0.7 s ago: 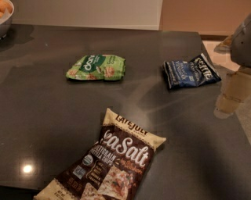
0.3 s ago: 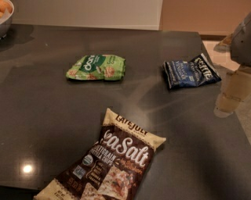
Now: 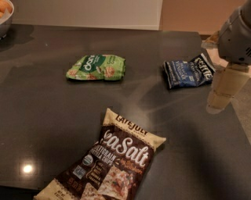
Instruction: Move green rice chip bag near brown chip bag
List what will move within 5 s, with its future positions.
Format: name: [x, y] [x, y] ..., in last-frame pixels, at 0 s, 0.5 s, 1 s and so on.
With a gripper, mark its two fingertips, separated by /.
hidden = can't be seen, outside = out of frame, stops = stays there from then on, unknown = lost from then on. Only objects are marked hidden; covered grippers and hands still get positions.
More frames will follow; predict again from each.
robot gripper: [213, 111]/[204, 46] [186, 107]/[176, 46] [163, 102]/[154, 47] [143, 94]/[139, 46] [127, 82]/[128, 41] [115, 79]/[119, 41] [104, 75]/[110, 40] [101, 73]/[105, 41] [102, 74]/[103, 45] [104, 77]/[104, 48] [106, 79]/[105, 51]

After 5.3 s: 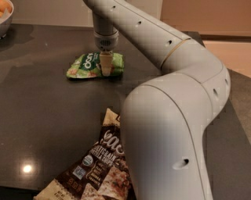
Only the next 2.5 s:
green rice chip bag: [97, 66] [98, 65] [101, 66] [108, 71] [115, 78] [118, 82]
robot gripper: [106, 75]/[106, 62] [107, 70]/[107, 63] [112, 67]/[111, 61] [121, 71]/[120, 64] [130, 77]/[127, 70] [135, 81]/[132, 73]

